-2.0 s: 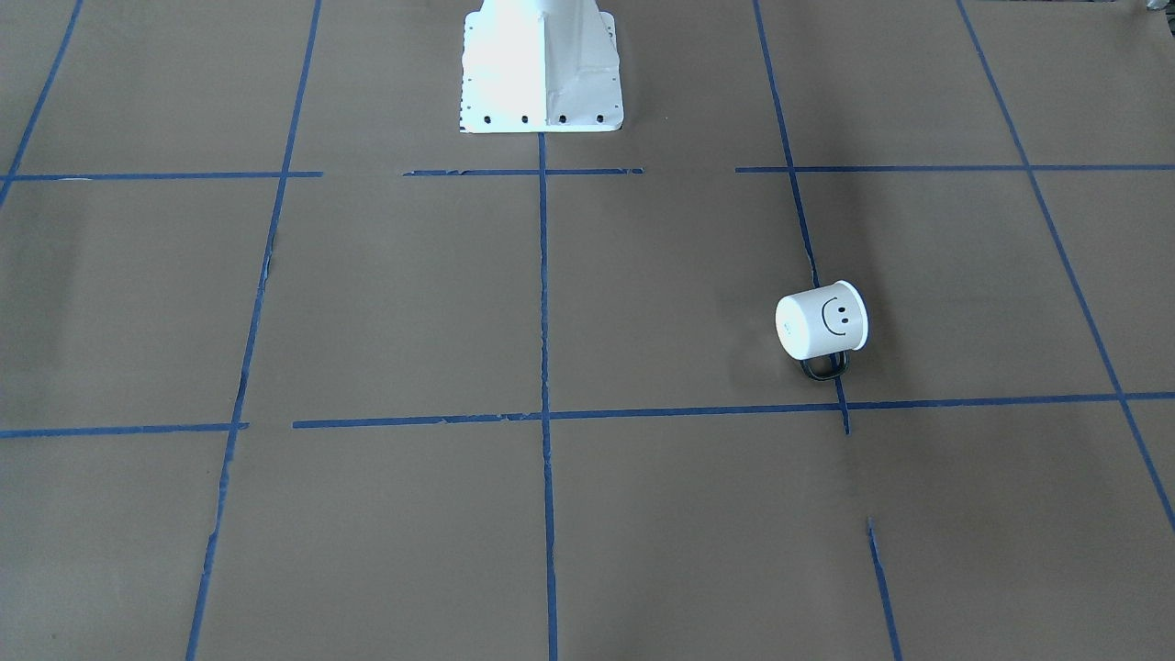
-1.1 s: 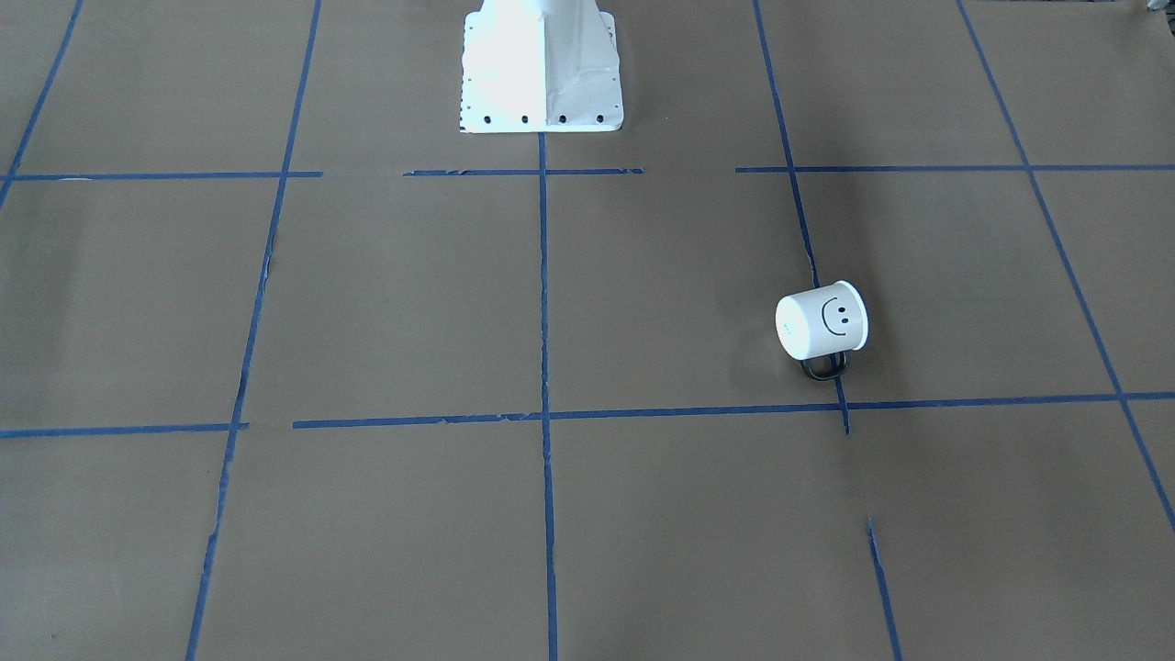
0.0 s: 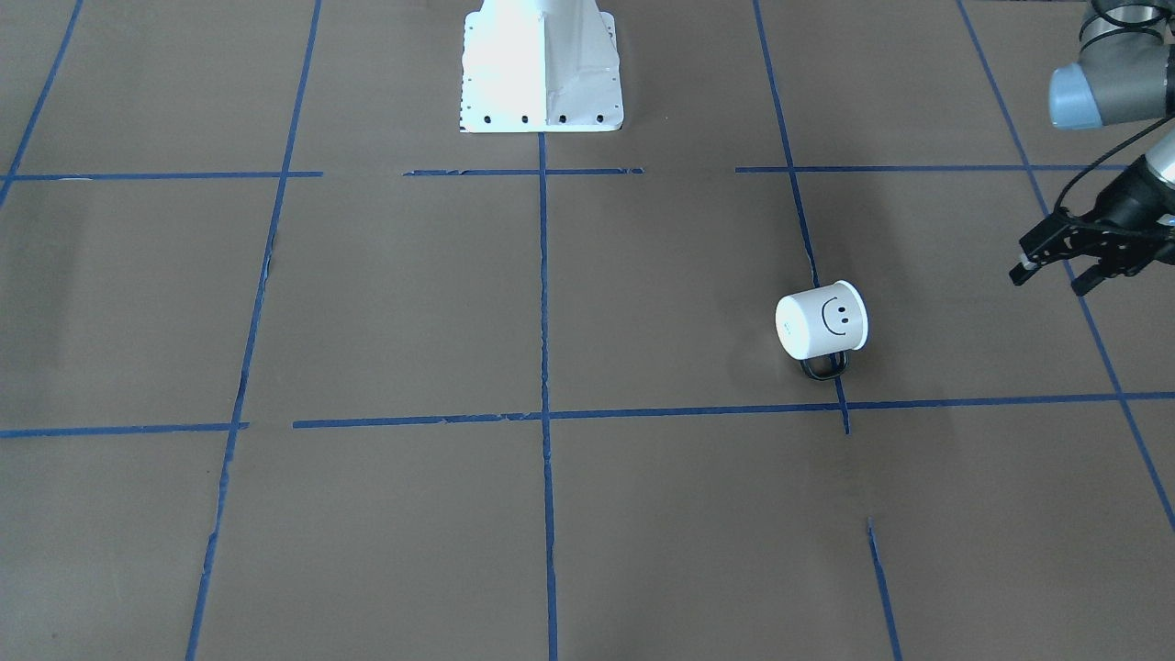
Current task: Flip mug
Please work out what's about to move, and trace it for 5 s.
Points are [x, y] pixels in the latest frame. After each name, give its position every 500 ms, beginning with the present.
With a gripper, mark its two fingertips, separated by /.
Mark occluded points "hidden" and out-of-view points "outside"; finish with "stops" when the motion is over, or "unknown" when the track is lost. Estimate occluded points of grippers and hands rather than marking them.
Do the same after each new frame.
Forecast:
white smiley mug with black handle: [822, 325] [822, 325] [822, 325] [822, 325] [818, 325] [811, 325] [786, 322] [740, 329] [677, 334] [619, 324] [584, 315]
robot's left gripper: [996, 288]/[946, 280] [916, 285]/[886, 270] [885, 300]/[868, 281] [851, 298]/[840, 275] [836, 313]/[831, 295] [821, 316]/[821, 312] [801, 319]/[802, 318] [753, 317]/[751, 316] [651, 341]/[648, 343] [579, 327]/[575, 329] [543, 317]/[539, 318]

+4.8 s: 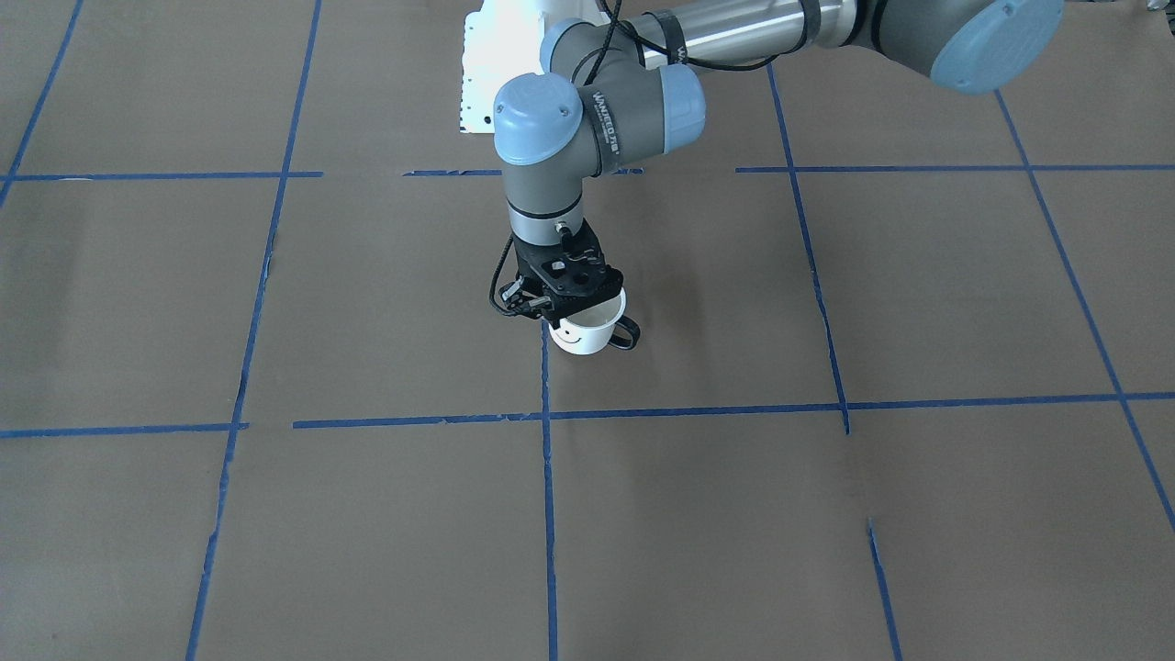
white smiley mug with black handle: [589, 319] [579, 311] [569, 303] stops
robot's left gripper: [558, 323]/[554, 324] [539, 312]/[535, 314] [559, 295]/[516, 309] [675, 264]/[605, 270] [933, 280]/[852, 273] outside/[1128, 246] outside outside stops

